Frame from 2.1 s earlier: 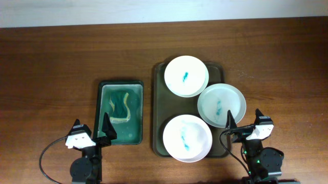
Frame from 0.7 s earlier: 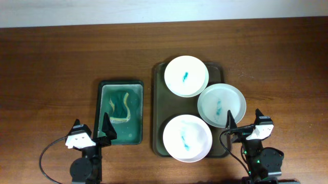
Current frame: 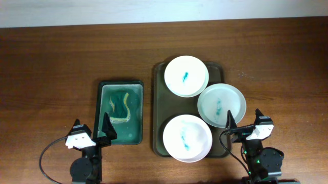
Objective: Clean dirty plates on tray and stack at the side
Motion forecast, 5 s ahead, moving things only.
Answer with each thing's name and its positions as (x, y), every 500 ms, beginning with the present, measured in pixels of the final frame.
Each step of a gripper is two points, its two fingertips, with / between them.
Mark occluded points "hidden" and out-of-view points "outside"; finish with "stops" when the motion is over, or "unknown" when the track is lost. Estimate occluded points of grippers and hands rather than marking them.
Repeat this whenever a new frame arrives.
robot's left gripper: (78, 119)/(105, 114) (78, 119)/(105, 114) (78, 119)/(105, 114) (78, 119)/(105, 114) (78, 119)/(105, 114) (78, 119)/(105, 114) (78, 119)/(105, 114) (72, 121)/(99, 113) (76, 112)/(105, 107) (84, 86)/(113, 81) (108, 102)/(121, 99)
robot's right gripper: (229, 111)/(255, 110) (229, 111)/(255, 110) (229, 111)/(255, 110) (229, 111)/(255, 110) (229, 111)/(255, 110) (229, 111)/(255, 110) (229, 111)/(255, 110) (228, 111)/(254, 109) (222, 115)/(247, 106) (218, 95)/(242, 93) (211, 107)/(230, 107)

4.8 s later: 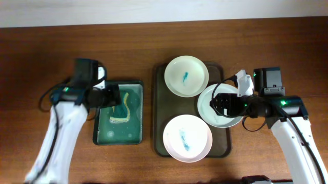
green and yellow sponge: (119, 107) (120, 109) (121, 108) (121, 104) (129, 104) (151, 110) (173, 116) (178, 121) (178, 117) stops
pale pink plate: (188, 138) (188, 138) (188, 138) (185, 138) (184, 135) (184, 130) (185, 124) (184, 121) (183, 116) (183, 114) (184, 113)
pale blue plate: (221, 105) (221, 105) (221, 105) (221, 105) (222, 104) (225, 102) (227, 100) (228, 99) (229, 98) (230, 97) (232, 97)
cream plate: (187, 76) (187, 76) (187, 76) (187, 76) (187, 76) (187, 76) (187, 76) (187, 76) (187, 72) (188, 70) (188, 69)
robot's left gripper: (99, 98)/(119, 95) (121, 105)/(121, 105) (116, 101)/(125, 100) (122, 106)/(122, 106) (122, 92)/(122, 92) (158, 96)/(158, 96) (186, 110)/(186, 110) (182, 120)/(182, 120) (175, 110)/(175, 110) (190, 111)/(190, 111) (168, 112)/(168, 112)
robot's right gripper: (211, 103)/(231, 104) (211, 107)/(230, 108) (216, 124)/(229, 126) (207, 137)/(219, 139) (203, 130)/(203, 130) (204, 120)/(204, 120) (207, 120)/(207, 120) (205, 120)/(205, 121) (205, 114)/(205, 114) stops

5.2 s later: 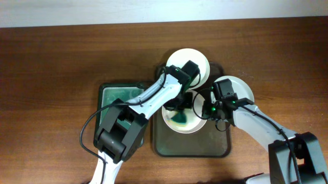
green and yellow sponge: (179, 114) (187, 124) (175, 113) (179, 105) (185, 112) (164, 114) (122, 103) (124, 110) stops
robot's left gripper: (179, 110)/(179, 110) (186, 122)/(186, 122) (164, 106)/(164, 106) (185, 102)/(185, 102) (193, 108)/(193, 108) (168, 103)/(168, 103) (123, 95)/(123, 95) (108, 96)/(132, 90) (104, 93)/(130, 86) stops
robot's right gripper: (207, 112)/(207, 112) (207, 113)/(207, 113) (205, 112)/(205, 112) (209, 111)/(209, 111) (209, 111)/(210, 111) (206, 112)/(206, 112) (206, 113)/(208, 112) (211, 104)/(211, 104) (207, 110)/(207, 110) (202, 109)/(203, 109) (210, 89)/(210, 89)

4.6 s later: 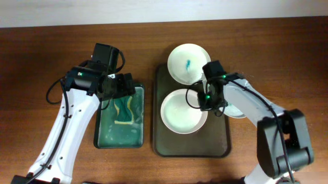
pale pink plate: (184, 111) (186, 105) (188, 99) (189, 96) (187, 94) (220, 86) (277, 83) (282, 100) (278, 101) (270, 102) (268, 105)
pale blue plate: (234, 97) (234, 97) (234, 97) (234, 97) (234, 97) (234, 97) (234, 97) (234, 97) (233, 94) (226, 91) (220, 99)
robot's right gripper: (205, 107)/(205, 107) (207, 90)/(207, 90) (203, 93)/(203, 93) (204, 91)/(204, 91) (204, 91)/(204, 91) (215, 87)/(216, 87) (306, 117)/(306, 117) (261, 92)/(271, 98) (249, 94)/(255, 95) (241, 105)/(247, 107) (234, 110)/(241, 114)

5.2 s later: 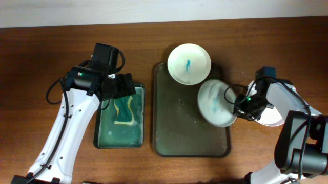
pale blue plate: (217, 103) (203, 110) (189, 117) (193, 111) (194, 109) (194, 109) (180, 121) (186, 112) (190, 110) stops
robot's left gripper: (104, 93)/(130, 86) (104, 93)/(130, 86) (111, 90)/(128, 87) (112, 100)/(132, 98) (110, 100)/(135, 97) (110, 100)/(135, 98) (109, 101)/(134, 99) (109, 102)/(134, 100) (109, 101)/(134, 99) (118, 109)/(129, 108) (124, 101)/(124, 101)
robot's right gripper: (233, 114)/(235, 115) (205, 116)/(213, 117) (209, 127)/(218, 128) (213, 104)/(213, 104) (204, 122)/(210, 124) (195, 126)/(204, 132) (201, 132)/(201, 132) (208, 109)/(217, 107) (210, 120)/(210, 120) (214, 110)/(214, 110) (213, 111)/(215, 110)

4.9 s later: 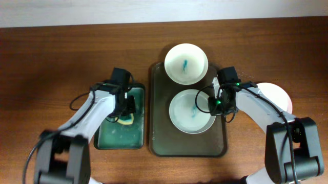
green and yellow sponge: (125, 112) (122, 101) (165, 105) (195, 108) (177, 104) (173, 103) (169, 103) (150, 88) (129, 107) (123, 112) (123, 112)
pale blue plate: (192, 111) (192, 111) (190, 111) (190, 111) (187, 110) (182, 105) (177, 100) (177, 100) (189, 100) (193, 98) (194, 95)
robot's left gripper: (125, 111)/(125, 111) (121, 100)/(121, 100) (160, 88)/(160, 88) (196, 108)/(196, 108) (177, 102)/(177, 102) (197, 118)/(197, 118) (166, 101)/(166, 101) (149, 85)/(149, 85) (120, 108)/(124, 107) (112, 101)/(136, 96) (112, 101)/(137, 96)
robot's right gripper: (213, 111)/(215, 110) (213, 111)/(215, 110) (213, 111)/(213, 111) (211, 110)/(211, 110) (209, 110)/(209, 110) (210, 110)/(210, 110) (209, 110)/(209, 110) (197, 101)/(201, 101) (209, 101)/(209, 101) (217, 94)/(217, 94) (209, 90)/(209, 90)

